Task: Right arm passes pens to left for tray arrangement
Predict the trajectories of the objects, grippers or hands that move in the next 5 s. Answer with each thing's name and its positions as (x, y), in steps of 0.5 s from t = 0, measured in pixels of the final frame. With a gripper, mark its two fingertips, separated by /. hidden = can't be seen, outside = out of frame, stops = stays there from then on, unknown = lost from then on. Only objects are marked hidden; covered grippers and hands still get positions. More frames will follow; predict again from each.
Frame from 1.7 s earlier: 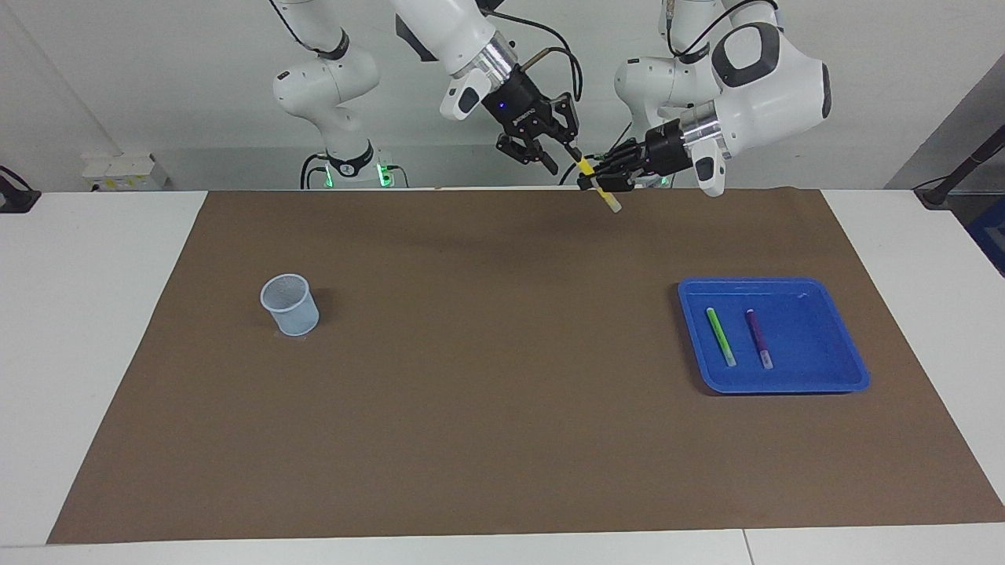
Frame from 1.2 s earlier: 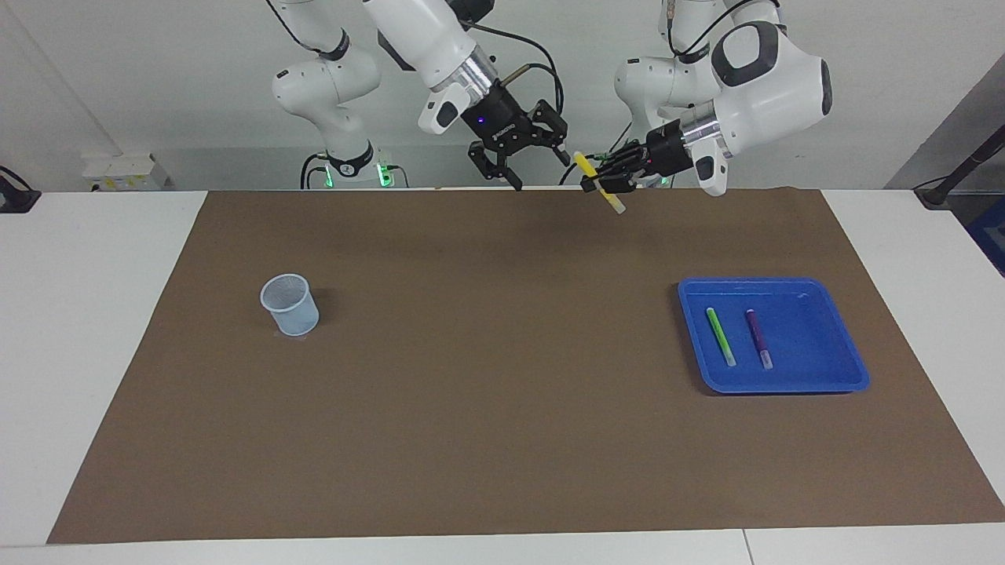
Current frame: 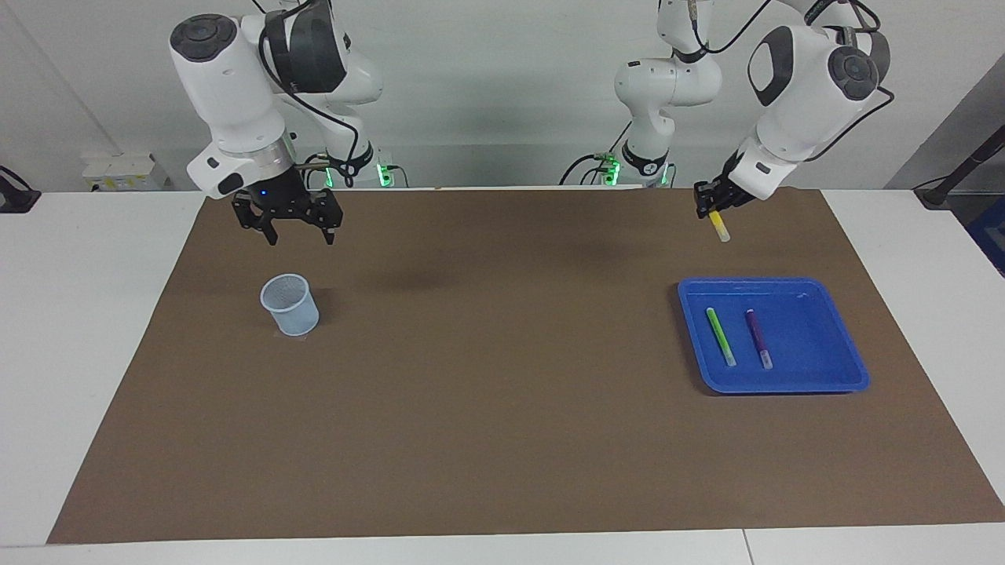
yellow pen: (713, 213) (781, 220) (798, 257) (793, 290) (793, 315) (797, 325) stops
robot's left gripper: (698, 215)/(706, 215) (767, 222)/(776, 222) (786, 258)/(795, 257) (786, 293)/(794, 292) (780, 321)/(789, 321) (791, 329)/(800, 329) (792, 332)/(805, 331) (787, 334)/(810, 332) (781, 328)/(823, 325) (788, 317)/(833, 314) (779, 302)/(826, 298)
robot's right gripper: (282, 242)/(334, 242) (240, 226)/(296, 228) (252, 229)/(308, 229) (255, 227)/(311, 227) (252, 225)/(309, 225) (253, 218)/(310, 218) (242, 216)/(298, 218) (225, 216)/(281, 219) (226, 216)/(281, 219) (226, 216)/(281, 219) (234, 216)/(289, 218)

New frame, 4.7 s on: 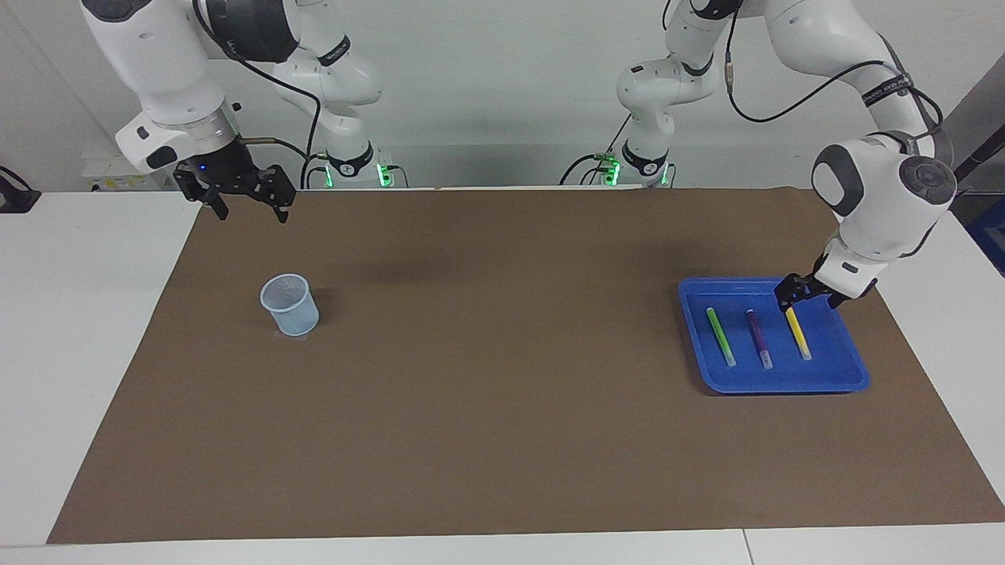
robot's left gripper: (785, 310)/(831, 306) (770, 295)/(817, 290) (774, 265)/(825, 260) (770, 213)/(822, 209) (773, 190)/(826, 186) (772, 195)/(824, 191) (762, 210)/(814, 206) stops

